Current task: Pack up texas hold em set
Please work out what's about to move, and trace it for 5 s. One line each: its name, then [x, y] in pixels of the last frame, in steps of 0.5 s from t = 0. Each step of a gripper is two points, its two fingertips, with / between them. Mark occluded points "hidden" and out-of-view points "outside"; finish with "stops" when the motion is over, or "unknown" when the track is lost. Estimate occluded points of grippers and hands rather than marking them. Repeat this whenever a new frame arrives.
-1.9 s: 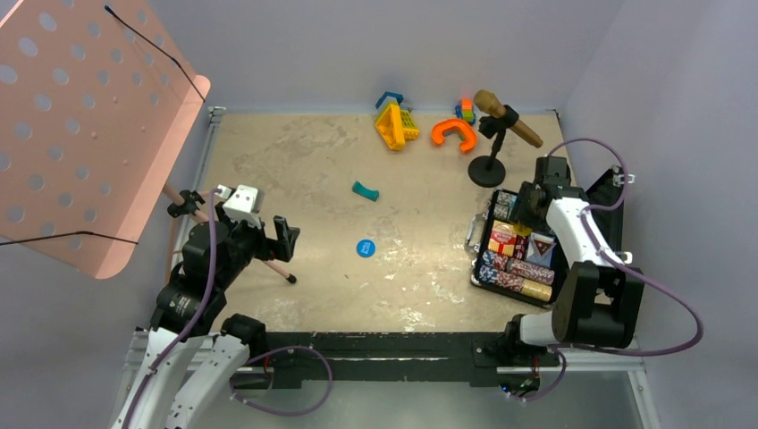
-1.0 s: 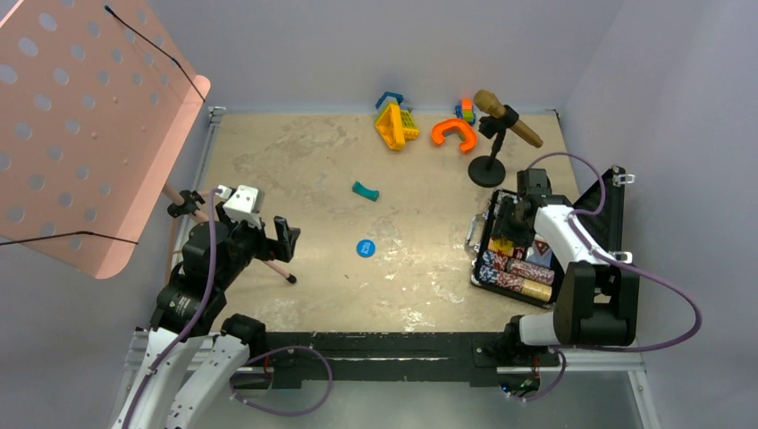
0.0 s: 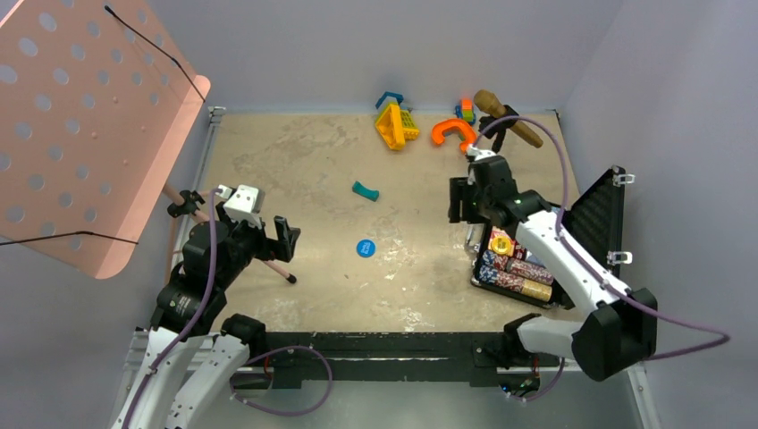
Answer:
blue round button: [366, 248] [366, 248] [366, 248] [366, 248] [366, 248] [366, 248] [385, 232] [489, 222] [523, 235] [524, 245] [522, 248]
robot's right gripper: [449, 214]/[473, 213] [362, 239]/[382, 228] [356, 248]/[375, 237] [359, 251]/[376, 240] [359, 252]/[374, 242] [360, 252]/[374, 243] [386, 230]/[402, 224] [485, 220]/[502, 223] [520, 230]/[537, 237] [516, 241]/[533, 249] [516, 243]/[534, 252]

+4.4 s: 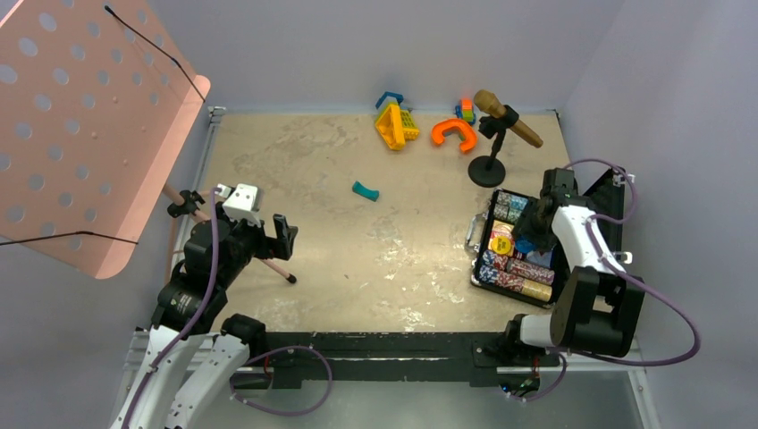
black poker case: [548, 242] [548, 242] [548, 242] [548, 242] [548, 242] [547, 242] [536, 241] [526, 241] [524, 243] stops
robot's right gripper: [517, 239]/[533, 248] [517, 243]/[533, 251] [514, 240]/[536, 251] [490, 185]/[513, 191] [572, 149]/[604, 161] [603, 179]/[631, 199] [572, 190]/[596, 207] [516, 183]/[539, 194] [503, 213]/[507, 214] [470, 247]/[470, 247] [464, 253]/[464, 253]

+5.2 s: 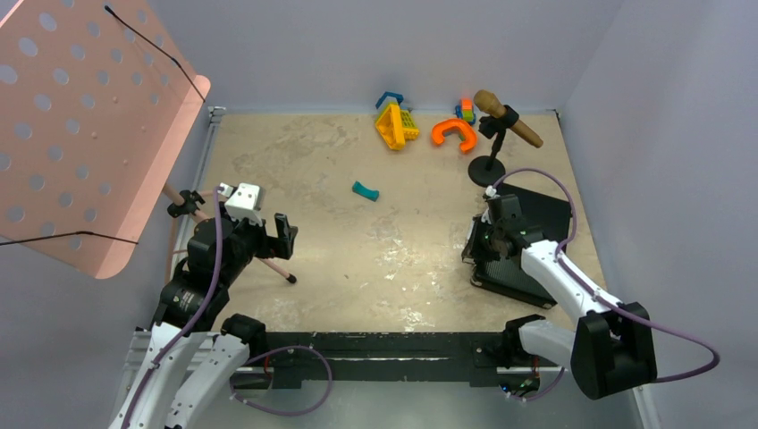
robot's right gripper: [464, 254]/[464, 254] [462, 257]/[462, 257] [463, 243]/[463, 243] [496, 233]/[496, 233] [492, 245]/[492, 245] [502, 206]/[504, 207] [490, 190]/[490, 190] [486, 188]/[486, 188] stops

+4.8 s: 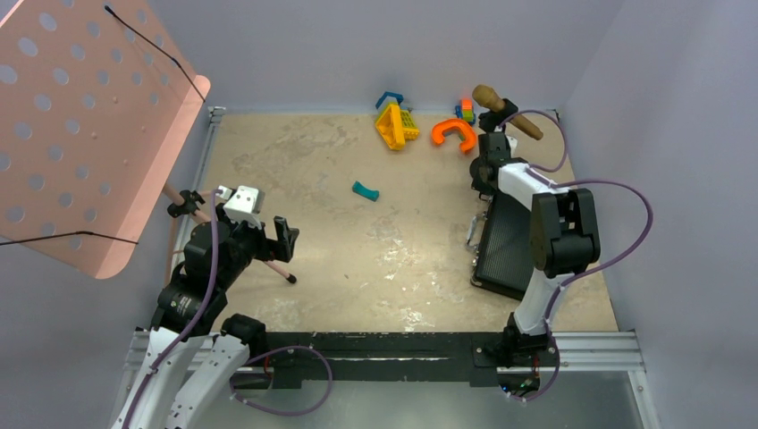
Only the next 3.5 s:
robot's right gripper: [482, 190]/[482, 190] [477, 207]/[477, 207] [484, 189]/[484, 189] [504, 207]/[504, 207] [502, 205]/[502, 205] [506, 200]/[506, 200] [500, 201]/[500, 201] [506, 188]/[512, 190]

